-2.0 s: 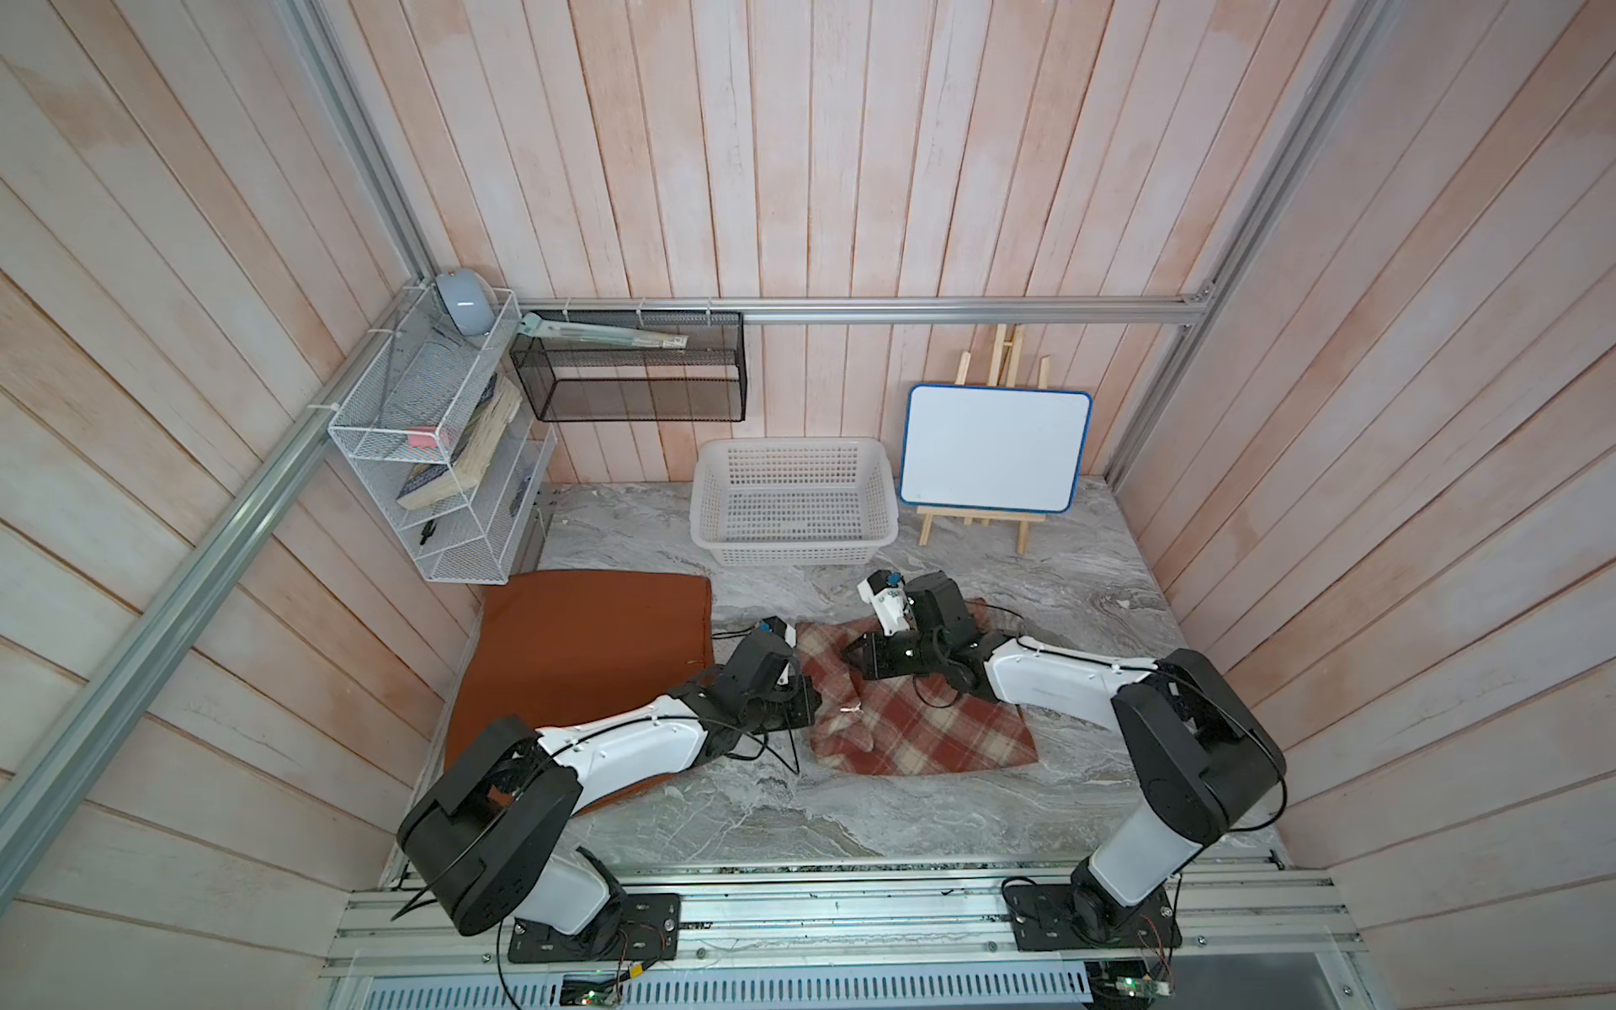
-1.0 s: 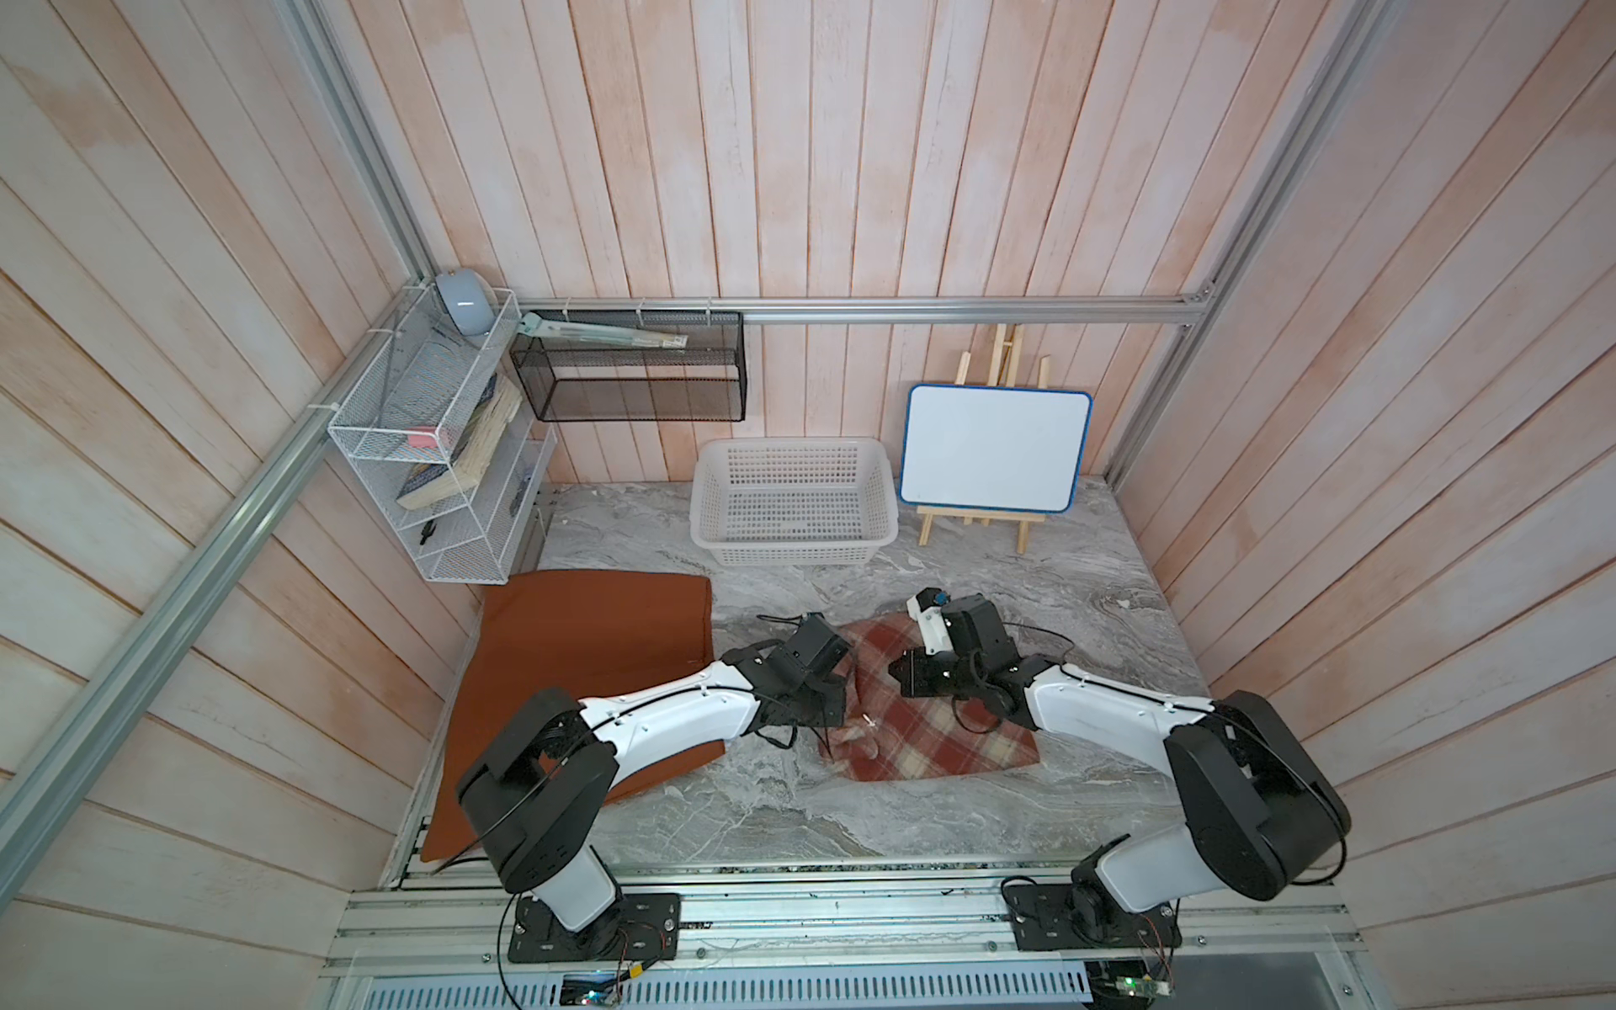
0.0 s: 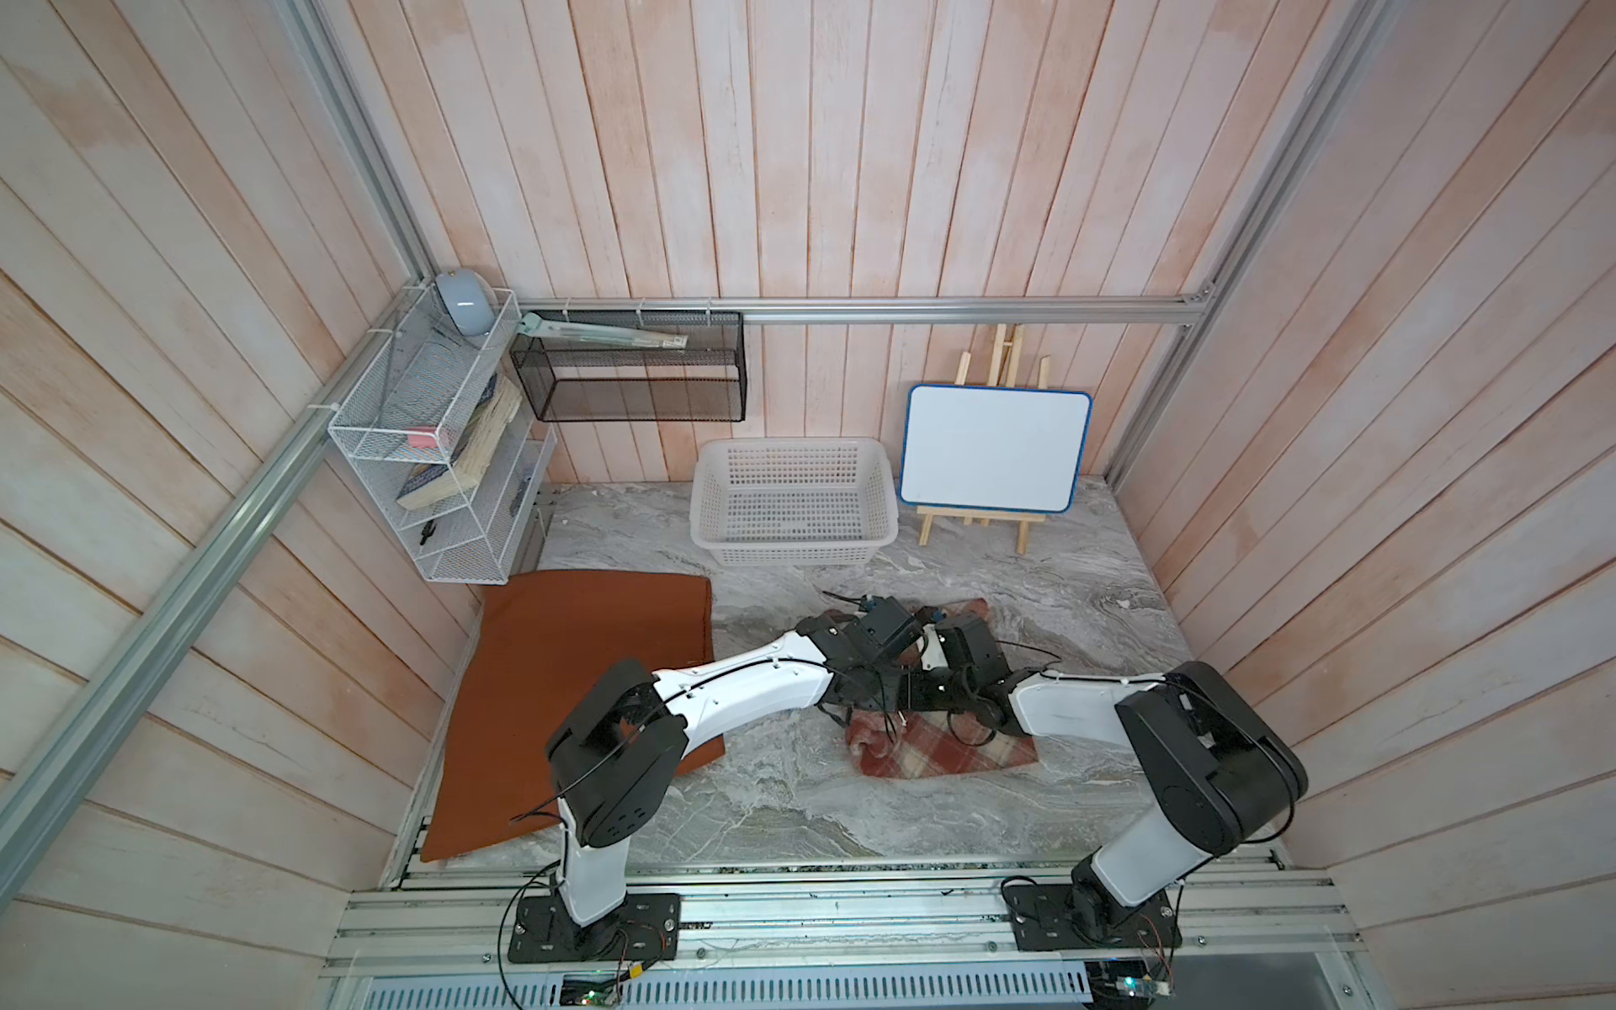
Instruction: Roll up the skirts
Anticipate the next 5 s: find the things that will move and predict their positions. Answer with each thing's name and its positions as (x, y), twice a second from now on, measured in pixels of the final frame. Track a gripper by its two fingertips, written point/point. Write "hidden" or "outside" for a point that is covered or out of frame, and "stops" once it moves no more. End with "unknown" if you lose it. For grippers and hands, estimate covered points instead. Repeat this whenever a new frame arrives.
robot's left gripper: (870, 691)/(874, 692) (890, 704)/(894, 705) (903, 703)/(907, 704) (921, 712)/(927, 714) (915, 711)/(934, 715) (911, 713)/(934, 717) (910, 712)/(937, 717) (885, 712)/(922, 719) (907, 736)/(931, 742) (911, 738)/(935, 744) (831, 725)/(880, 722)
robot's right gripper: (889, 687)/(889, 687) (910, 692)/(910, 692) (930, 683)/(930, 683) (927, 681)/(927, 681) (930, 657)/(930, 657) (895, 644)/(901, 646) (890, 655)/(890, 655) (895, 657)/(895, 657) stops

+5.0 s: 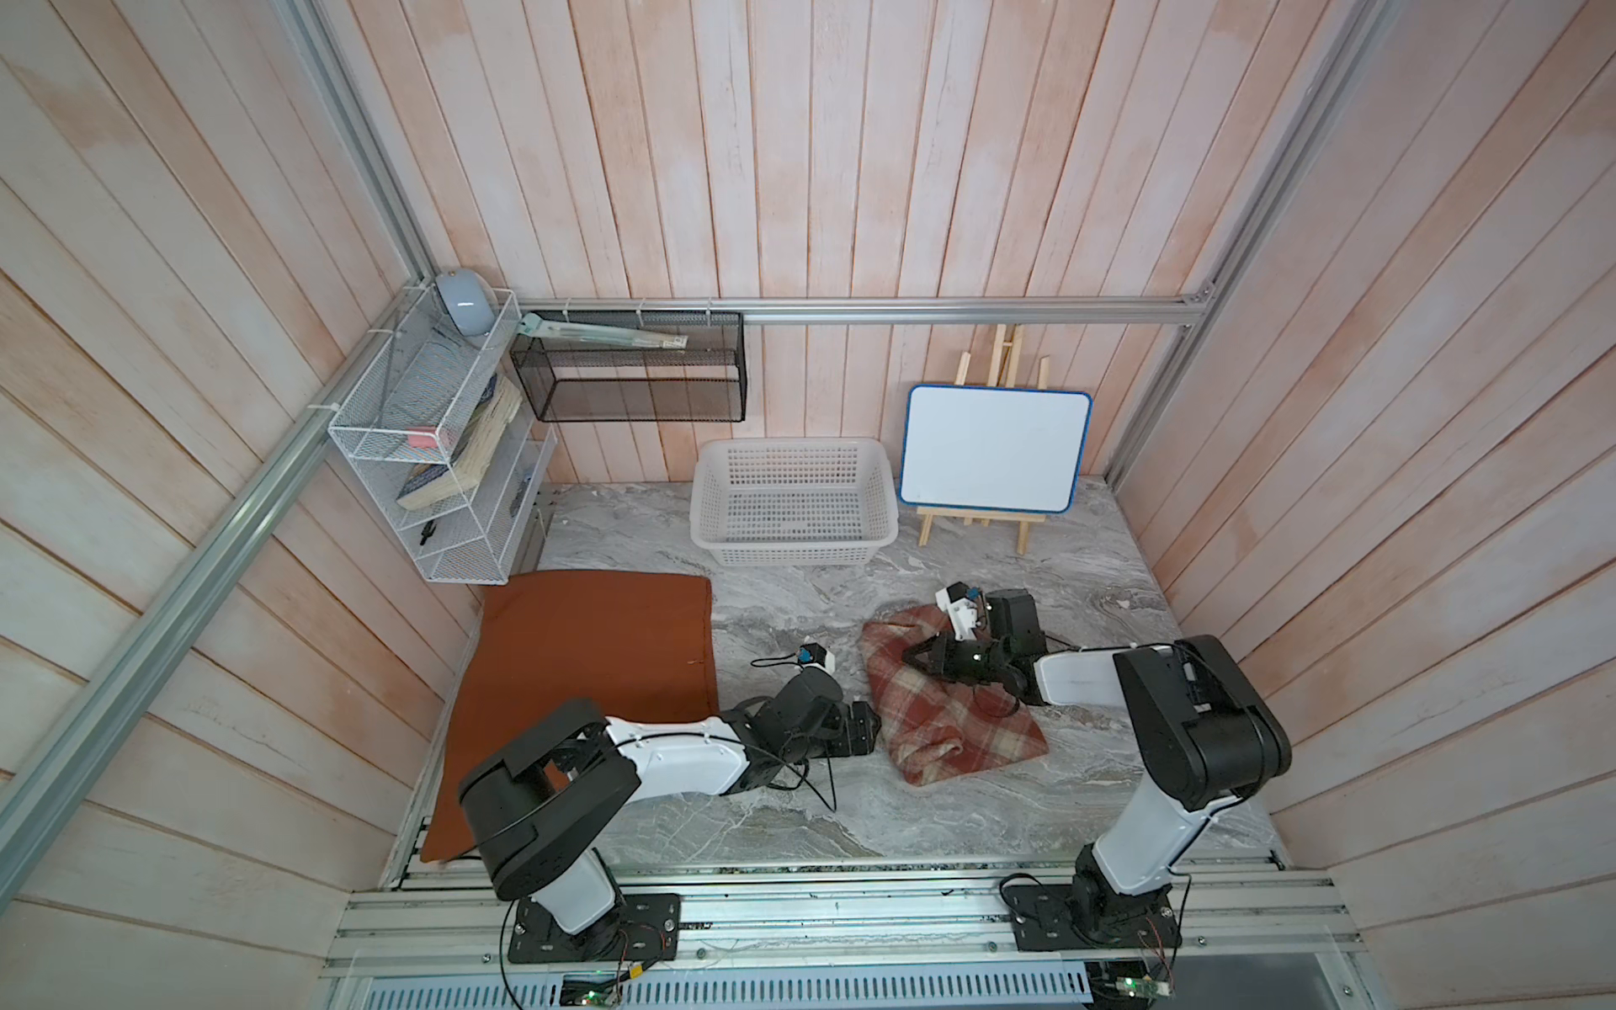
red plaid skirt: (952, 694) (954, 695) (956, 696) (947, 699) (942, 704) (934, 710) (934, 710) (937, 712) (937, 715) (919, 712) (924, 710)
robot's left gripper: (831, 725)/(880, 722) (876, 715)/(907, 706) (910, 712)/(914, 710) (905, 708)/(909, 707) (887, 720)/(892, 720) (883, 719)/(888, 720) (902, 714)/(907, 715) (920, 720)/(926, 721) (899, 719)/(905, 720) (874, 709)/(879, 711) (903, 709)/(909, 711)
robot's right gripper: (905, 657)/(905, 657) (905, 657)/(905, 657) (907, 658)/(907, 658) (919, 653)/(921, 653) (911, 696)/(912, 696) (918, 722)/(919, 722) (908, 729)/(909, 729) (923, 731)/(923, 731) (961, 727)/(961, 727) (952, 726)/(952, 727) (947, 727)/(947, 727)

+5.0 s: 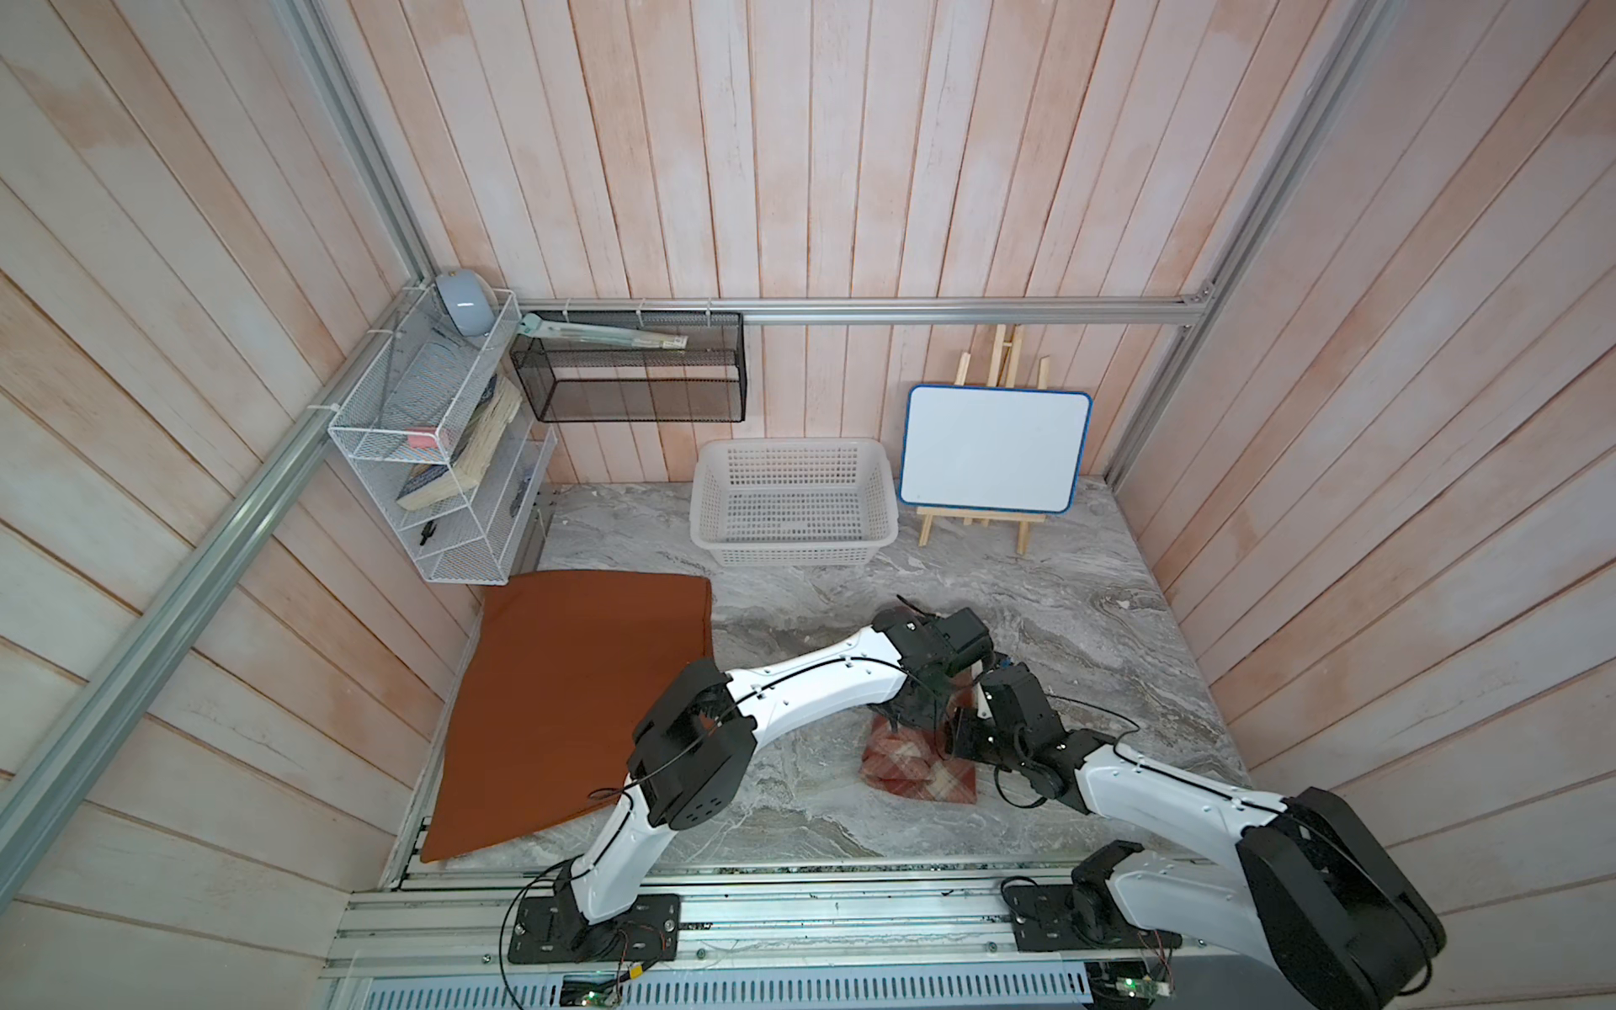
red plaid skirt: (924, 710) (927, 708) (927, 710) (954, 720) (962, 725) (966, 728) (970, 730) (973, 733) (978, 739) stops
robot's left gripper: (903, 709)/(909, 711) (927, 717)/(933, 720) (925, 722)/(950, 730) (962, 734)/(967, 735) (971, 740)/(976, 741) (979, 746)/(984, 747) (981, 748)/(986, 749) (983, 749)/(987, 750) (993, 759)/(1001, 761) (966, 754)/(1007, 770) (992, 760)/(993, 760)
robot's right gripper: (947, 727)/(947, 727) (947, 727)/(947, 727) (950, 729)/(950, 729) (972, 721)/(973, 721) (1011, 673)/(1011, 673) (990, 654)/(990, 654) (984, 647)/(984, 647) (985, 660)/(985, 660) (997, 687)/(997, 687) (1011, 701)/(1011, 701) (1016, 709)/(1016, 709)

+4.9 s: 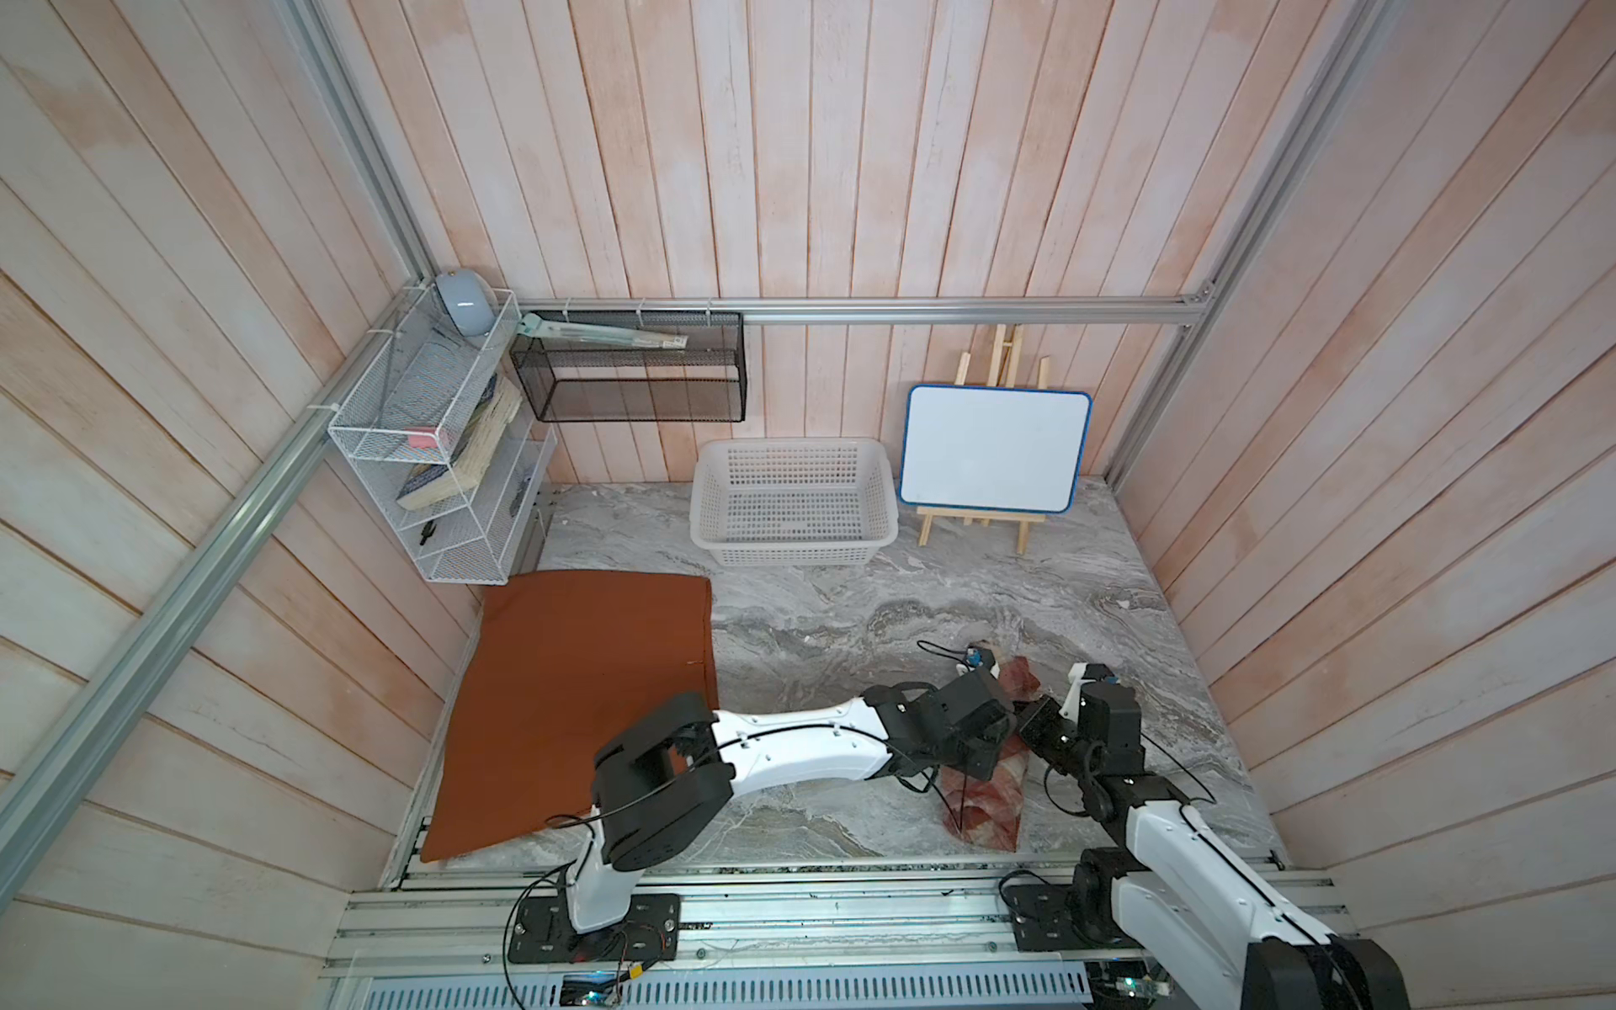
red plaid skirt: (987, 750) (996, 747) (995, 747) (990, 747) (988, 747) (983, 745) (980, 742) (947, 730) (916, 714) (893, 702) (902, 704)
robot's left gripper: (986, 744)/(986, 744) (1019, 785)/(1019, 785) (1004, 788)/(1005, 788) (999, 783)/(999, 783) (995, 780)/(995, 780) (990, 777)/(990, 777) (981, 773)/(982, 773) (951, 756)/(951, 756) (852, 693)/(895, 692) (778, 570)/(807, 552) (781, 566)/(798, 536)
robot's right gripper: (1014, 707)/(1014, 707) (1027, 714)/(1027, 715) (1030, 714)/(1030, 715) (1024, 709)/(1041, 725) (1011, 724)/(1038, 750) (993, 743)/(1023, 771) (989, 748)/(1011, 767) (958, 736)/(965, 741) (913, 711)/(920, 715) stops

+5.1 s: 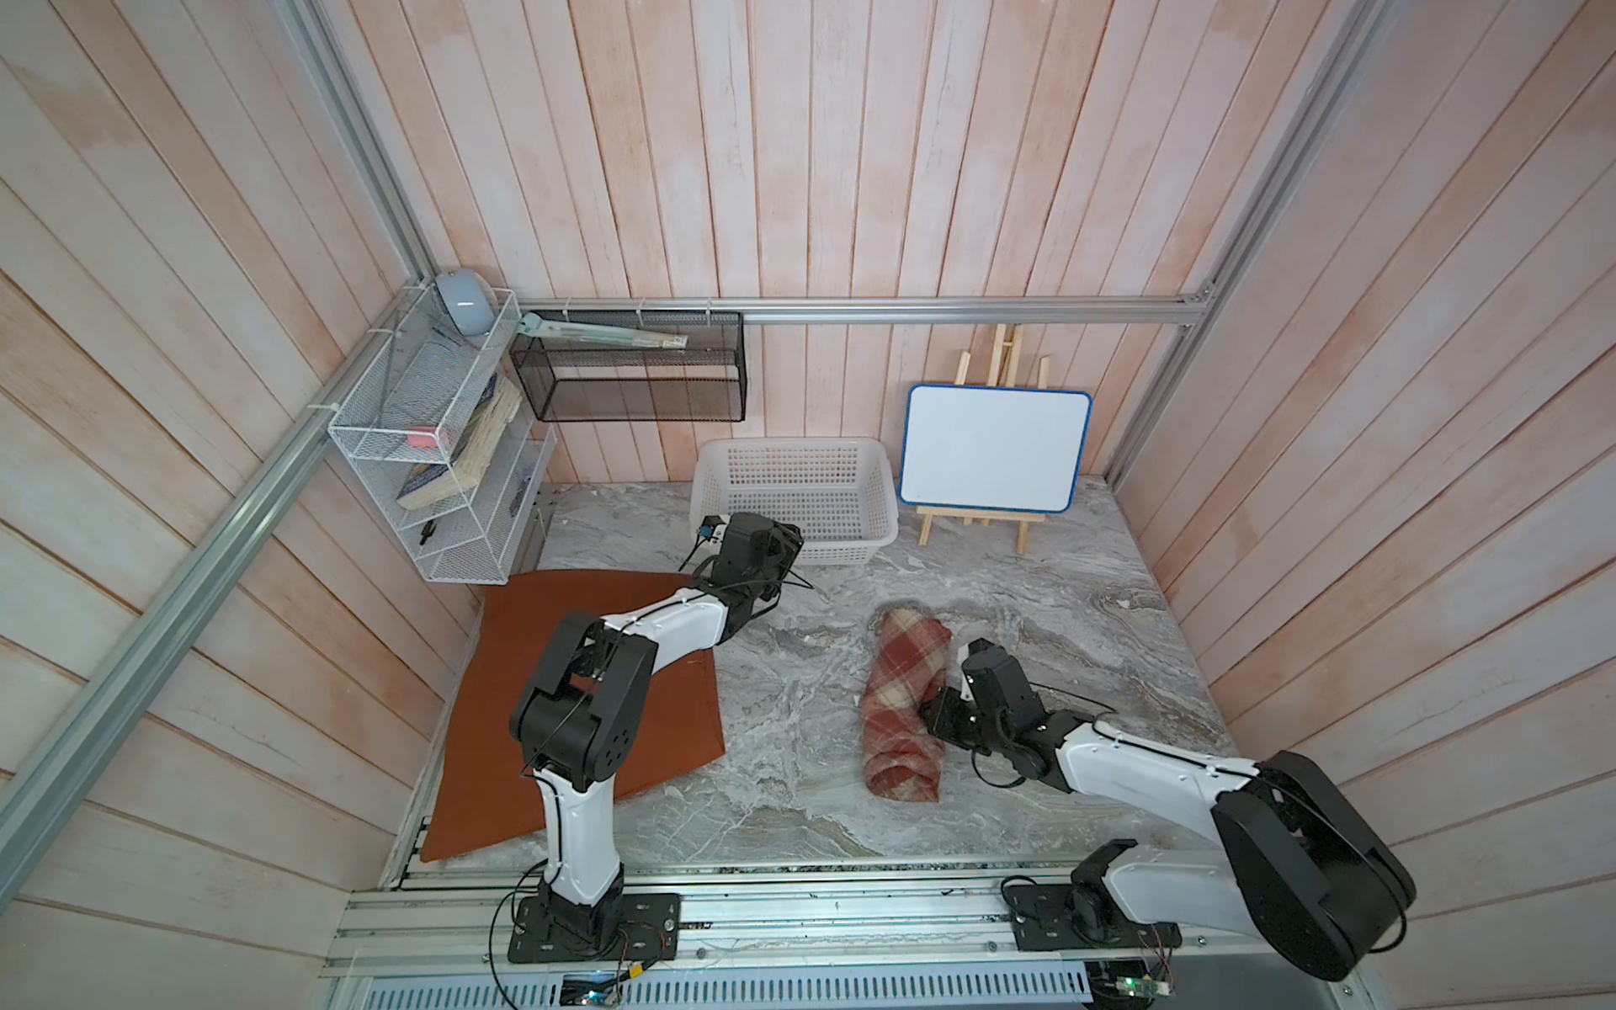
red plaid skirt: (904, 704) (909, 707) (914, 712) (919, 716) (934, 728) (946, 738) (956, 741) (966, 743) stops
white plastic basket: (793, 500) (793, 495) (793, 492) (802, 537) (815, 595) (822, 621) stops
robot's left gripper: (780, 559)/(796, 528) (787, 545)/(792, 532) (785, 538)/(787, 534) (764, 570)/(766, 566) (751, 652)/(754, 649) (741, 664)/(756, 650) (751, 639)/(776, 621) (919, 715)/(940, 719) (958, 780)/(964, 782) stops
robot's right gripper: (923, 711)/(930, 714) (927, 714)/(935, 717) (932, 716)/(938, 719) (935, 719)/(942, 722) (955, 733)/(961, 736) (966, 739)/(973, 743) (975, 734)/(982, 738) (986, 749)/(993, 754) (990, 752)/(996, 758) (994, 737)/(1019, 761) (983, 746)/(1024, 787)

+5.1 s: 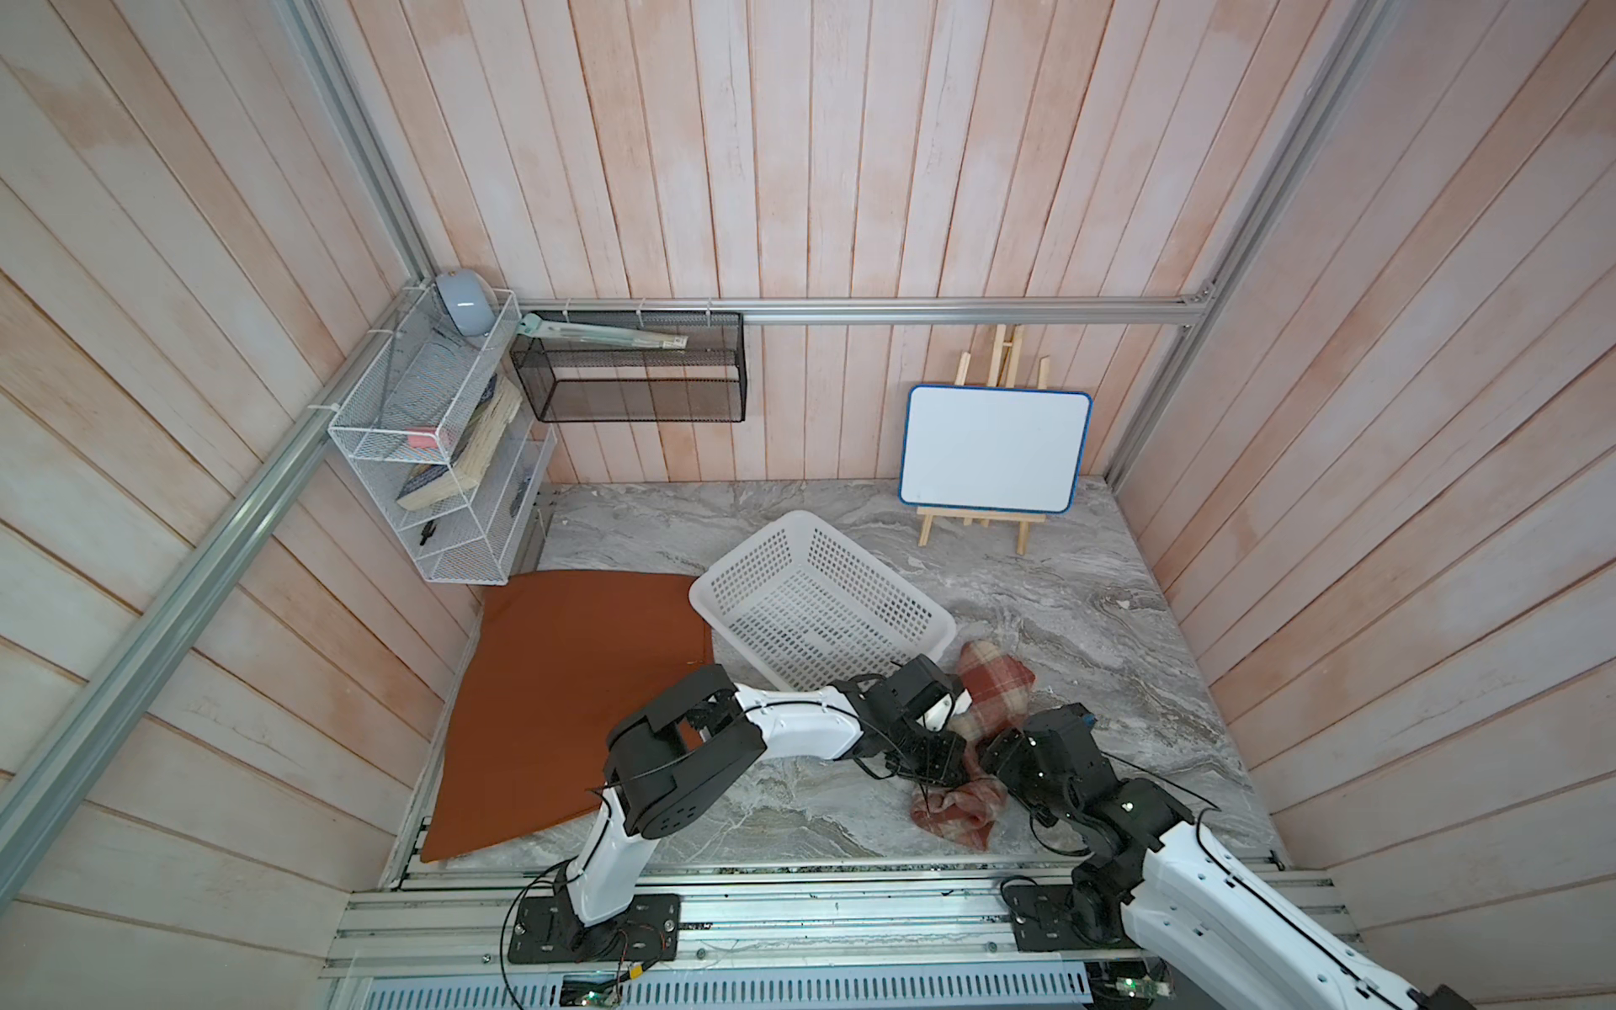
red plaid skirt: (972, 745) (962, 737) (968, 745) (988, 742) (980, 694) (935, 622) (895, 575) (908, 557) (937, 554) (943, 599) (919, 669)
white plastic basket: (823, 621) (823, 621) (821, 621) (809, 609) (800, 605) (798, 606) (798, 606) (815, 621) (877, 664) (945, 697) (977, 702)
robot's left gripper: (963, 782)/(963, 783) (956, 776)/(957, 776) (946, 768)/(961, 772) (916, 739)/(940, 745) (835, 607)/(849, 605) (715, 533)/(716, 533) (690, 489)/(691, 489) (720, 534)/(721, 534) (756, 605)/(756, 604) (810, 676)/(811, 676) (855, 709)/(855, 709)
robot's right gripper: (982, 747)/(1016, 780) (973, 747)/(978, 752) (983, 755)/(988, 760) (1003, 747)/(1008, 752) (1013, 706)/(1018, 710) (933, 619)/(938, 621) (897, 578)/(903, 580) (917, 563)/(923, 565) (954, 558)/(959, 560) (958, 598)/(963, 601) (931, 673)/(935, 678)

